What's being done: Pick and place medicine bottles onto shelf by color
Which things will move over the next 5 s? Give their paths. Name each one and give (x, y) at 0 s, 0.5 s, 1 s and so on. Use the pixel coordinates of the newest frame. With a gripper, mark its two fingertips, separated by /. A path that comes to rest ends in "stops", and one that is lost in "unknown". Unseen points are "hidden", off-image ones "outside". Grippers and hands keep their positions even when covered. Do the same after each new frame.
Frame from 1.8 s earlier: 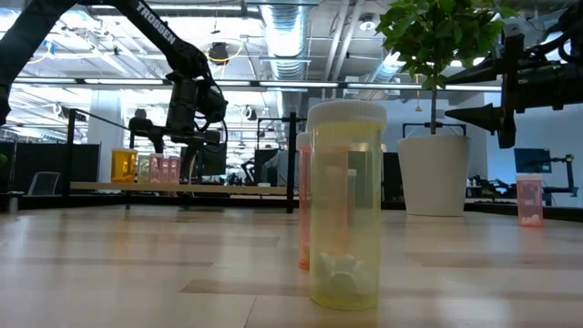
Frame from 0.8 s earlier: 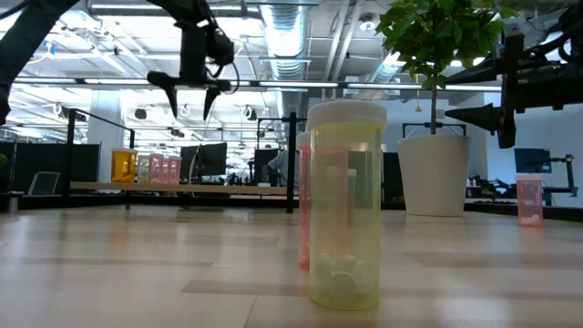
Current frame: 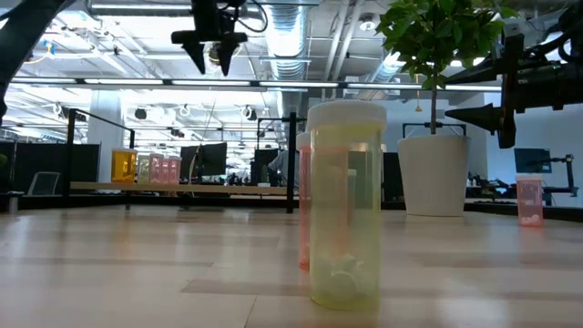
robot's left gripper: (204, 74)/(224, 76) (191, 24)/(210, 25) (172, 52)/(189, 44) (160, 82)/(173, 63) (147, 108)/(158, 87) (135, 138)/(150, 119) (133, 141)/(148, 122) stops
robot's right gripper: (443, 84)/(445, 116) (443, 84)/(445, 116) (443, 84)/(445, 116) (443, 84)/(445, 117) (443, 84)/(445, 116) (443, 84)/(445, 116) (443, 84)/(445, 116) (447, 63)/(444, 99) (459, 30)/(446, 71) (462, 44)/(467, 85) (477, 114)/(514, 134)

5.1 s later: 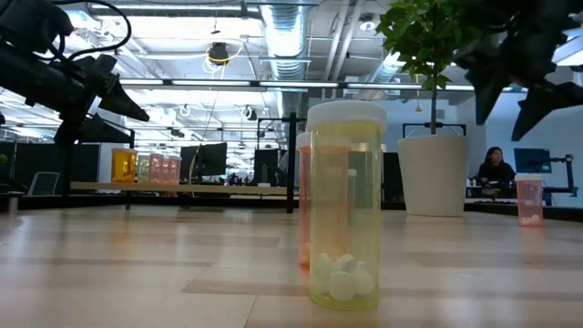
pink pill bottle: (529, 200) (529, 200) (529, 200) (529, 200) (529, 200) (529, 200) (526, 200) (506, 185) (436, 160) (361, 153) (314, 159)
robot's right gripper: (476, 125)/(515, 142) (485, 144)/(536, 154) (502, 164)/(566, 168) (498, 182)/(559, 183) (491, 196)/(551, 200) (495, 198)/(553, 203) (501, 199)/(535, 201) (489, 186)/(514, 189) (419, 154)/(438, 156) (359, 142)/(374, 144) (311, 138)/(327, 141)

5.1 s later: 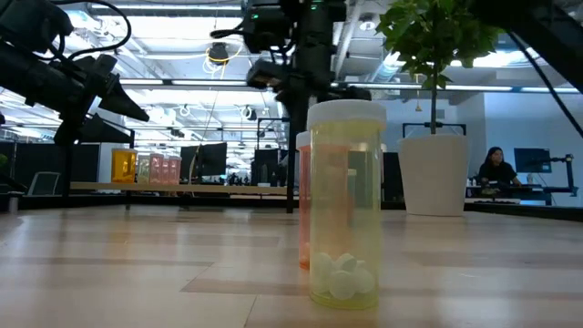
pink pill bottle: (306, 160) (279, 175) (277, 179) (275, 183) (279, 194) (275, 195) stops
robot's right gripper: (302, 142)/(319, 145) (272, 170)/(290, 172) (267, 170)/(285, 172) (268, 173)/(286, 175) (269, 191)/(288, 192) (259, 187)/(288, 190) (262, 143)/(308, 151) (290, 115)/(343, 120) (323, 131)/(384, 128) (310, 145)/(375, 148) (293, 175)/(363, 176)

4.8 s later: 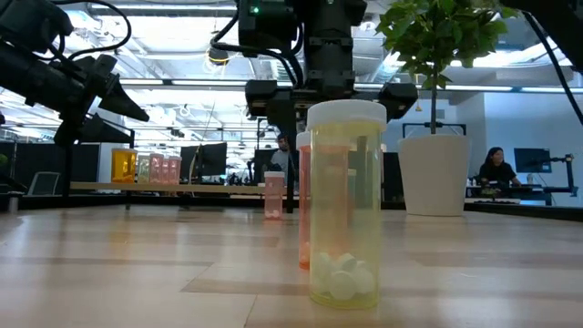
robot's right gripper: (301, 169)/(369, 170) (290, 176)/(354, 179) (306, 177)/(346, 178) (311, 177)/(335, 178) (292, 173)/(315, 176) (287, 166)/(309, 170) (290, 168)/(309, 172) (292, 178)/(311, 181) (283, 182)/(311, 186) (278, 179)/(318, 184) (302, 140)/(342, 142)

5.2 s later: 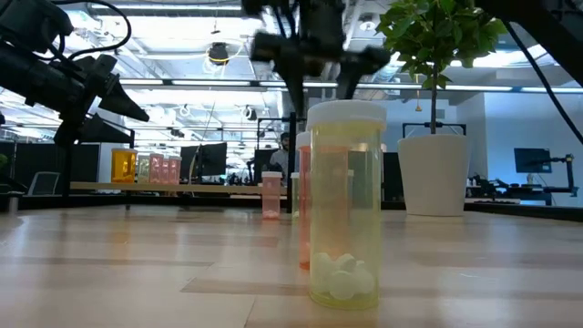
orange-pink pill bottle: (323, 200) (323, 200) (323, 200) (323, 200) (323, 200) (323, 200) (321, 200) (306, 199) (284, 197) (261, 194) (255, 196)
robot's right gripper: (306, 114)/(348, 117) (320, 69)/(380, 73) outside/(477, 12) (294, 74)/(410, 86) (255, 147)/(399, 160) (256, 174)/(380, 185) (280, 175)/(349, 182) (280, 174)/(337, 180) (250, 175)/(287, 180) (248, 178)/(275, 182) (244, 179)/(273, 183)

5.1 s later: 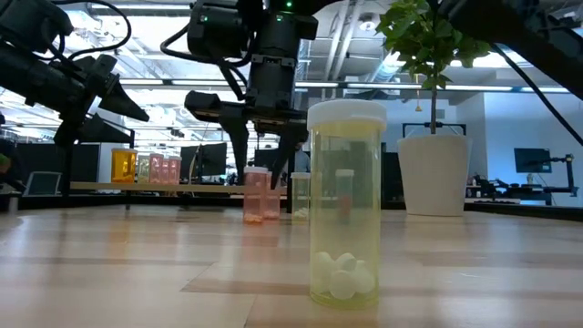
yellow pill bottle: (345, 204) (345, 204) (345, 204) (345, 204) (345, 204) (345, 204) (346, 204) (349, 202) (347, 199) (330, 196) (312, 194)
robot's right gripper: (242, 178)/(274, 183) (231, 144)/(283, 153) (308, 110)/(386, 113) (324, 62)/(443, 89) (320, 35)/(449, 80) (283, 78)/(410, 127) (285, 174)/(403, 202) (302, 174)/(402, 199) (316, 182)/(375, 194) (284, 189)/(316, 191) (282, 187)/(308, 188)

